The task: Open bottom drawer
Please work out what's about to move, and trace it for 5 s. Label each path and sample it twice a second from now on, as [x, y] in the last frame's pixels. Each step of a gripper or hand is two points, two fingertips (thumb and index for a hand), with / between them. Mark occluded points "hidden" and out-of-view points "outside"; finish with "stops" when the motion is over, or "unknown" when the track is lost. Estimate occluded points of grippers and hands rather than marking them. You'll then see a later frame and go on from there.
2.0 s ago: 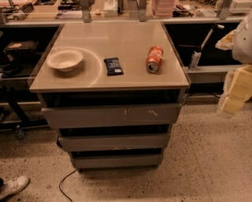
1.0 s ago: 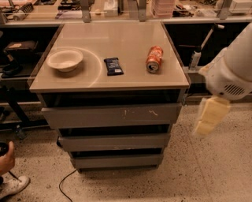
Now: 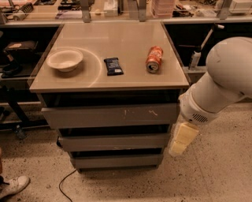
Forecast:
robot gripper with yellow fingers: [174, 154]/[179, 98] [152, 169]/[162, 120] [137, 176]/[150, 131] [138, 177]/[151, 132] [140, 179]/[151, 137] [143, 182]/[153, 143] [145, 185]/[154, 149] [142, 189]/[151, 154] [141, 190]/[150, 156] [141, 189]/[149, 156] [140, 185]/[147, 154]
human hand: outside [16, 144]/[8, 150] outside outside outside outside outside outside outside outside [1, 149]/[0, 154]

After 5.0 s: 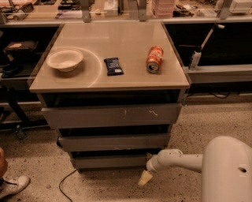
gray drawer: [117, 159] [117, 159] [117, 159] [117, 159] [117, 161] [117, 163] [117, 165] [117, 167] stops
robot gripper with yellow fingers: [140, 185]/[147, 154] [140, 183]/[146, 152] [139, 183]/[146, 152] [138, 184]/[145, 153] [138, 186]/[144, 155] [138, 188]/[143, 158] [139, 191]/[143, 161] [138, 194]/[143, 163] [139, 197]/[143, 167] outside outside

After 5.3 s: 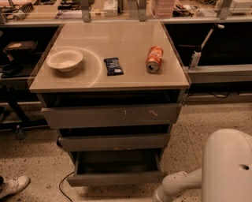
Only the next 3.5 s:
gray drawer: [117, 168] [117, 168] [117, 168] [117, 169] [117, 169] [117, 170] [117, 177] [117, 180]
robot gripper with yellow fingers: outside outside outside [135, 194]/[141, 161] [135, 196]/[140, 164] [137, 199]/[141, 168] [144, 200]/[147, 180] [144, 200]/[146, 181]

